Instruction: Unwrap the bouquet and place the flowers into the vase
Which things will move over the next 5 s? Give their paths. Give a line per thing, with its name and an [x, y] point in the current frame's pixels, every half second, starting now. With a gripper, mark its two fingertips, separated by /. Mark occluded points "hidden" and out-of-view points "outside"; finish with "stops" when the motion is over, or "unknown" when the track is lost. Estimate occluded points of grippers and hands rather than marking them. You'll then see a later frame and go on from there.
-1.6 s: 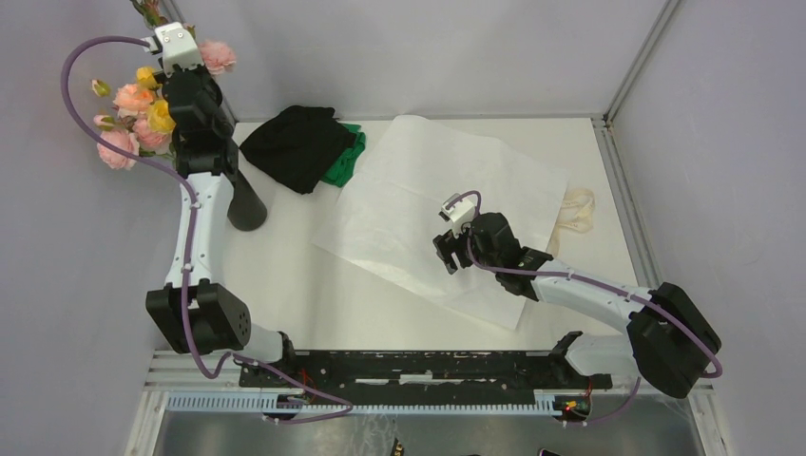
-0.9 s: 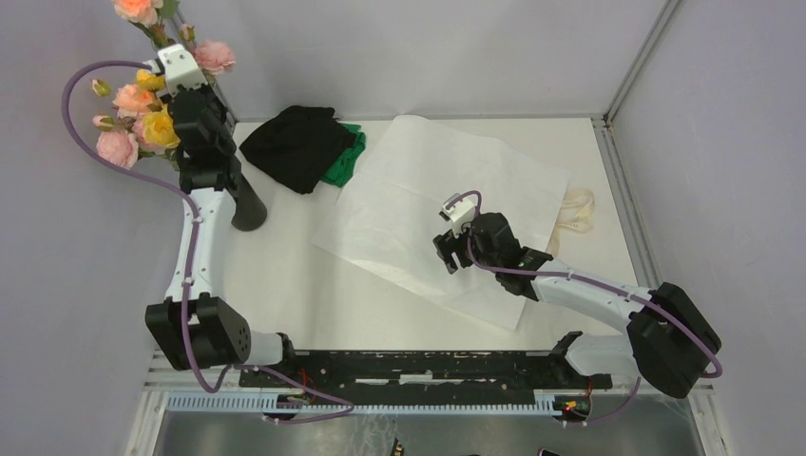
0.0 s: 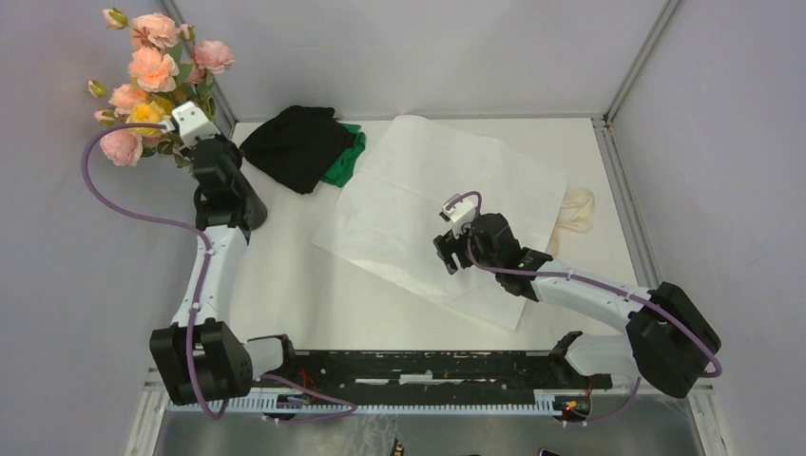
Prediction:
peach rose stem: [167, 83] [183, 102] [199, 118] [210, 121] [222, 125] [231, 126] [235, 123] stops
robot's left gripper: [212, 136]/[212, 136] [204, 156]/[230, 140] [210, 159]/[236, 144] [219, 171]/[247, 153] [252, 171]/[282, 157] [291, 171]/[326, 159] [302, 170]/[337, 158] stops

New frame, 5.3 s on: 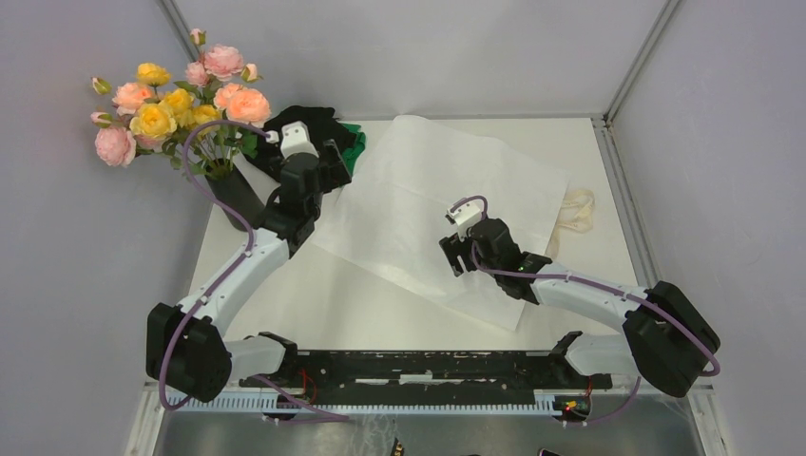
robot's left gripper: [305, 172]/[340, 161] [320, 179]/[354, 170] [338, 206]/[372, 201] [346, 220]/[377, 220] [349, 220]/[380, 217] [354, 223]/[384, 221] [350, 220]/[381, 220] [349, 223]/[379, 223] [332, 222]/[366, 223] [272, 225]/[306, 218] [289, 208]/[320, 207]
robot's right gripper: [448, 255]/[471, 239] [447, 256]/[470, 240] [470, 236]/[504, 223] [540, 243]/[577, 241] [546, 223]/[584, 226] [546, 222]/[584, 225] [541, 236]/[576, 233] [552, 221]/[590, 224] [545, 220]/[583, 221] stops

